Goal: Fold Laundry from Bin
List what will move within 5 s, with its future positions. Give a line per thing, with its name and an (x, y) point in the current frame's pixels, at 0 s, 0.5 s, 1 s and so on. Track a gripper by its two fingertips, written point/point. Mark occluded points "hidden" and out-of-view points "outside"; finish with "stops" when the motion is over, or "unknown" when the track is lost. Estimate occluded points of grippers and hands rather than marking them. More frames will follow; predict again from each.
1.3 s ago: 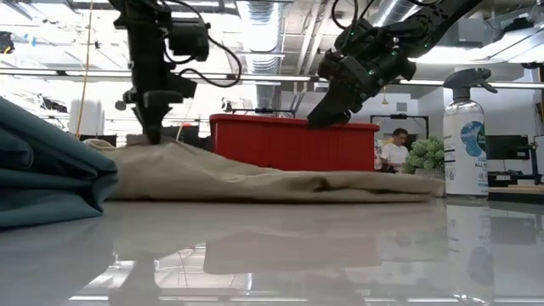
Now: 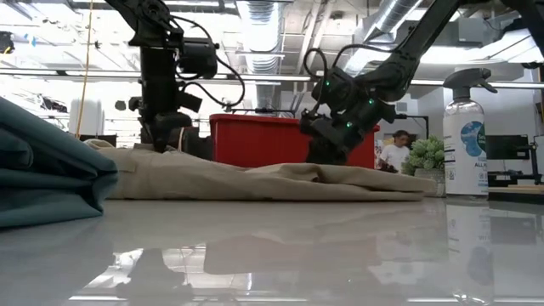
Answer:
beige trousers: (246, 180) (240, 179) (234, 179) (228, 178) (233, 180) (233, 180) (255, 181) (277, 183) (294, 184) stops
robot's left gripper: (161, 151)/(162, 152) (148, 144)/(149, 145) (161, 148)/(163, 149) (136, 135)/(142, 143) (146, 140)/(156, 147) (185, 117)/(198, 105) (148, 195)/(167, 193) (192, 196)/(213, 188) (222, 142)/(240, 135) (199, 140)/(211, 142) (217, 155)/(227, 154)
robot's right gripper: (293, 181)/(296, 187) (295, 183)/(300, 190) (296, 185)/(302, 191) (297, 185)/(302, 191) (297, 185)/(302, 191) (298, 186)/(303, 192) (298, 186)/(304, 192) (291, 120)/(290, 126) (244, 105)/(239, 105) (206, 155)/(207, 144) (199, 158)/(204, 142)

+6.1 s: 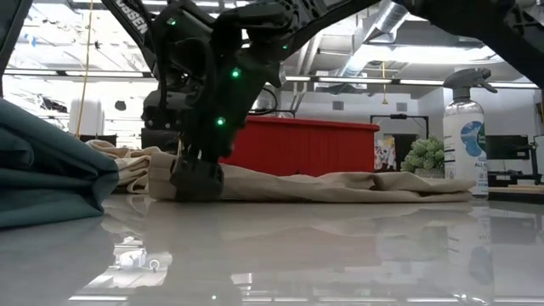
beige trousers: (296, 184) (299, 184) (304, 184) (295, 180) (287, 177) (278, 152) (269, 131) (281, 128) (302, 128) (316, 129) (324, 132)
robot's left gripper: (213, 188)/(217, 190) (215, 189)/(220, 189) (216, 147)/(218, 147) (280, 126)/(270, 117) (308, 177)/(296, 170) (289, 202)/(275, 197) (286, 187)/(283, 184) (294, 181)/(283, 171) (307, 160)/(297, 153) (329, 149)/(329, 149) (326, 221)/(326, 221)
robot's right gripper: (186, 209)/(193, 181) (206, 207)/(207, 202) (185, 206)/(188, 201) (187, 226)/(187, 220) (201, 243)/(197, 234) (209, 169)/(211, 165) (224, 94)/(231, 96) (228, 94)/(234, 96) (229, 93)/(235, 95) (228, 92)/(234, 94) (217, 54)/(227, 60)

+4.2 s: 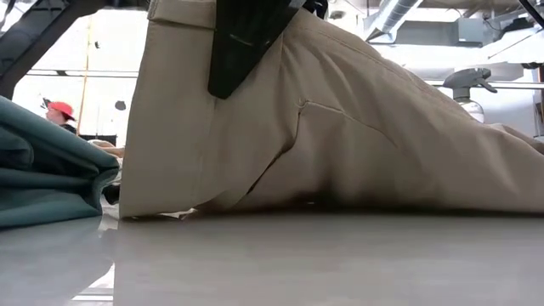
beige trousers: (310, 128) (319, 130) (328, 133) (337, 136) (339, 139) (362, 143) (398, 149) (402, 156) (414, 167) (418, 174) (419, 179)
robot's left gripper: (311, 138)/(310, 137) (343, 185)/(343, 185) (313, 225)/(313, 225) (308, 226)/(308, 226) (296, 231)/(296, 231) (296, 232)/(296, 232) (299, 231)/(299, 231) (300, 231)/(300, 231) (301, 230)/(301, 230) (304, 231)/(304, 231) (306, 232)/(306, 232)
robot's right gripper: (229, 93)/(235, 95) (222, 84)/(229, 88) (251, 38)/(261, 43) (305, 57)/(316, 60) (284, 59)/(292, 61) (330, 83)/(339, 83) (407, 82)/(415, 82) (404, 102)/(411, 101) (424, 126)/(429, 123) (425, 135)/(430, 132) (419, 164)/(423, 161)

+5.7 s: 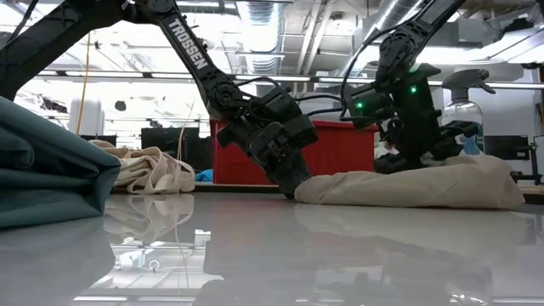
beige trousers: (420, 187) (418, 188) (409, 188) (388, 187) (366, 186) (356, 186) (355, 186) (356, 186) (356, 186) (361, 186) (369, 187)
robot's left gripper: (307, 231)/(307, 231) (307, 231)/(307, 231) (308, 226)/(308, 226) (268, 218)/(268, 218) (245, 210)/(246, 207) (249, 204)/(253, 196) (251, 195)/(251, 194) (248, 197)/(252, 181) (248, 181)/(251, 169) (256, 131)/(256, 115) (298, 130)/(294, 118)
robot's right gripper: (430, 192)/(447, 182) (411, 151)/(437, 144) (380, 148)/(384, 147) (396, 197)/(396, 197) (386, 207)/(387, 207) (385, 208)/(385, 208) (384, 210)/(384, 210) (386, 213)/(386, 213) (386, 213)/(386, 213) (381, 196)/(381, 196) (374, 144)/(374, 144)

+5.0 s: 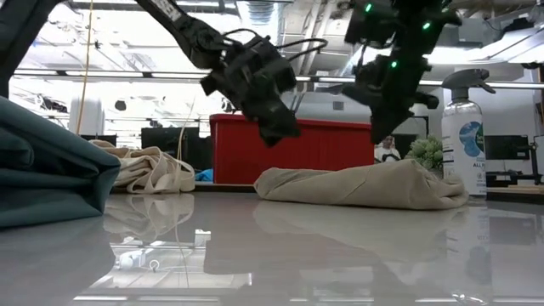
beige trousers: (369, 187) (378, 190) (408, 192) (423, 192) (428, 194) stops
robot's left gripper: (298, 130)/(294, 118) (301, 190)/(301, 189) (299, 156)/(299, 156) (337, 135)/(337, 135) (340, 154)/(340, 154) (337, 172)/(337, 172) (324, 100)/(324, 100) outside outside outside outside
robot's right gripper: (374, 144)/(374, 144) (409, 204)/(409, 204) (406, 150)/(406, 150) (394, 156)/(394, 156) (415, 231)/(415, 231) (416, 226)/(416, 225) (392, 104)/(392, 104) outside outside outside outside

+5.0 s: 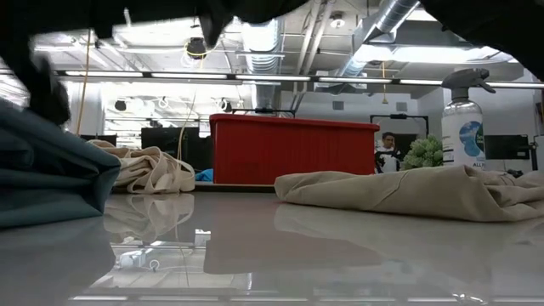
beige trousers: (429, 195) (429, 195) (429, 195) (429, 195) (429, 195) (429, 195) (429, 195) (429, 195) (429, 195) (417, 193) (401, 191)
folded teal garments: (44, 170) (47, 164) (50, 159) stops
robot's left gripper: outside outside outside outside (233, 20)/outside (282, 114)/(287, 88) (261, 134)/(269, 108) (243, 117)/(248, 88) (231, 16)/outside outside outside
robot's right gripper: outside outside (9, 91)/(11, 92) (286, 2)/(286, 3) (379, 20)/(418, 31) (434, 116)/(491, 110) (357, 153)/(383, 146) (351, 173)/(368, 162) (371, 232)/(380, 210) (381, 243)/(391, 232) (344, 206)/(345, 206)

